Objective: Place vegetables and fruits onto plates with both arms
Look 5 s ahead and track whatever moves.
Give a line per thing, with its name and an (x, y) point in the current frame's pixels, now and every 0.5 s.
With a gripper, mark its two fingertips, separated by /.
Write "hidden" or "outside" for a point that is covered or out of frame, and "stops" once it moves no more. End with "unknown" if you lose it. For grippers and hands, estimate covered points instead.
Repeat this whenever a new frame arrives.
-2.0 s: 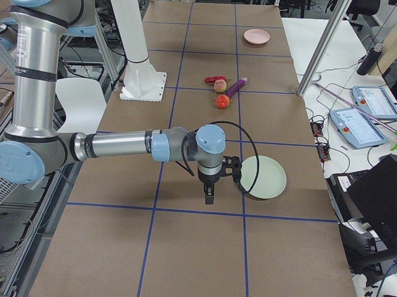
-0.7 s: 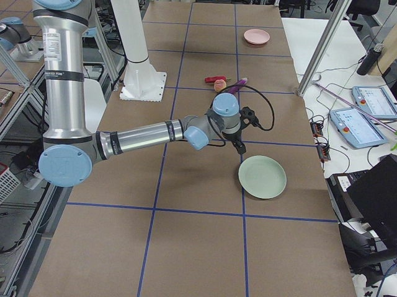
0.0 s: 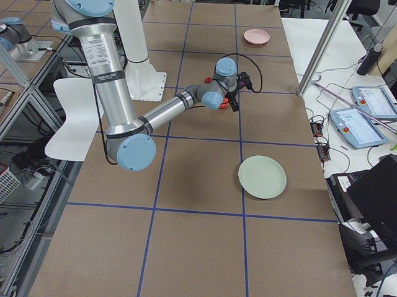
red pomegranate: (223, 101) (223, 101) (223, 101) (223, 101) (224, 102) (227, 102) (230, 103) (236, 116) (245, 137) (253, 157) (256, 165)
robot's right gripper: (228, 97)/(235, 110) (226, 87)/(231, 98) (228, 86)/(232, 96) (227, 91)/(231, 101) (225, 95)/(229, 104) (223, 97)/(227, 105) (227, 97)/(230, 104) (246, 110)/(252, 118) (256, 128)/(263, 138) (258, 152)/(265, 164) (257, 151)/(266, 166)

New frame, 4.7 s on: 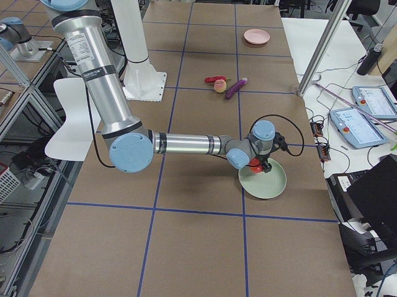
peach: (220, 86) (220, 86) (220, 86) (220, 86) (220, 86) (220, 86) (220, 86) (220, 86) (220, 86) (232, 91) (248, 121)
robot's right gripper: (257, 157)/(264, 169) (259, 140)/(267, 155) (250, 107)/(254, 118) (239, 82)/(241, 94) (230, 72)/(230, 82) (225, 79)/(225, 88) (222, 80)/(222, 88) (221, 82)/(221, 90) (221, 82)/(221, 90) (234, 80)/(235, 88) (250, 101)/(256, 113)

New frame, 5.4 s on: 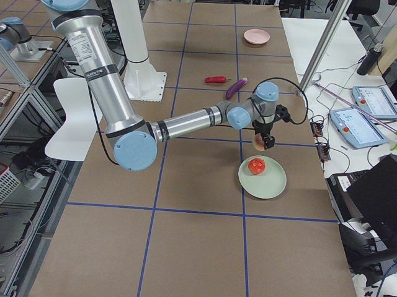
peach: (261, 142) (262, 157) (263, 173) (264, 188) stops
robot's left gripper: outside outside outside outside outside outside/(219, 0) (226, 15)/(224, 20) (224, 37)/(224, 41) (233, 53)/(230, 56) (231, 67)/(228, 71) (226, 72)/(222, 75)
robot's right gripper: (258, 136)/(266, 148) (262, 174)/(272, 188) (264, 173)/(274, 188) (261, 163)/(271, 179) (246, 168)/(253, 188) (218, 190)/(220, 211) (207, 196)/(208, 218) (205, 196)/(206, 217) (205, 195)/(207, 216) (207, 194)/(209, 215) (208, 192)/(210, 213)

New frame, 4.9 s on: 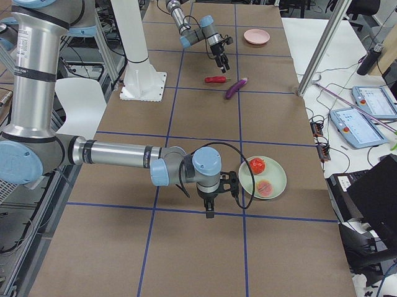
red chili pepper: (216, 79) (216, 79) (216, 79) (216, 79) (217, 76) (221, 68) (226, 59) (242, 43) (258, 31) (263, 30) (259, 35)
robot's left gripper: (228, 70)/(225, 73) (223, 71)/(220, 76) (223, 66)/(220, 75) (225, 74)/(223, 84) (225, 77)/(224, 84) (226, 74)/(225, 78) (236, 58)/(235, 62) (256, 39)/(253, 43) (272, 31)/(268, 35) (271, 30)/(268, 34) (270, 28)/(263, 36)

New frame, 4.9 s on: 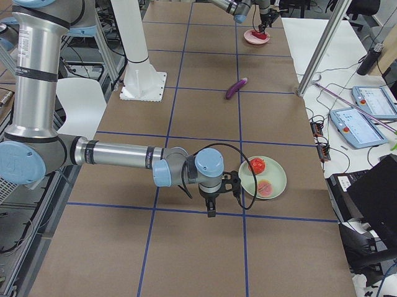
purple eggplant: (236, 88) (236, 88) (236, 88) (236, 88) (235, 88) (235, 87) (237, 83) (246, 69) (256, 54) (258, 40) (259, 30)
robot's left gripper: (269, 29)/(264, 35) (269, 31)/(264, 39) (257, 53)/(256, 60) (240, 74)/(242, 82) (233, 81)/(235, 90) (231, 83)/(234, 92) (231, 86)/(232, 92) (237, 81)/(238, 85) (253, 55)/(252, 59) (259, 30)/(256, 33) (259, 31)/(256, 34)

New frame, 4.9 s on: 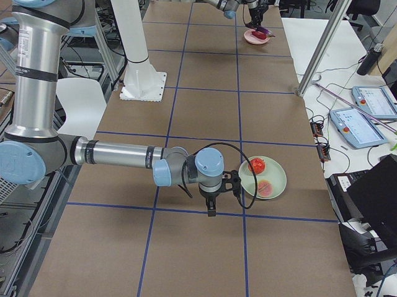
robot's left gripper: (259, 30)/(256, 33) (259, 32)/(254, 36) (260, 25)/(254, 31) (254, 8)/(250, 14) outside/(240, 6) outside/(227, 6) outside/(213, 3) stops

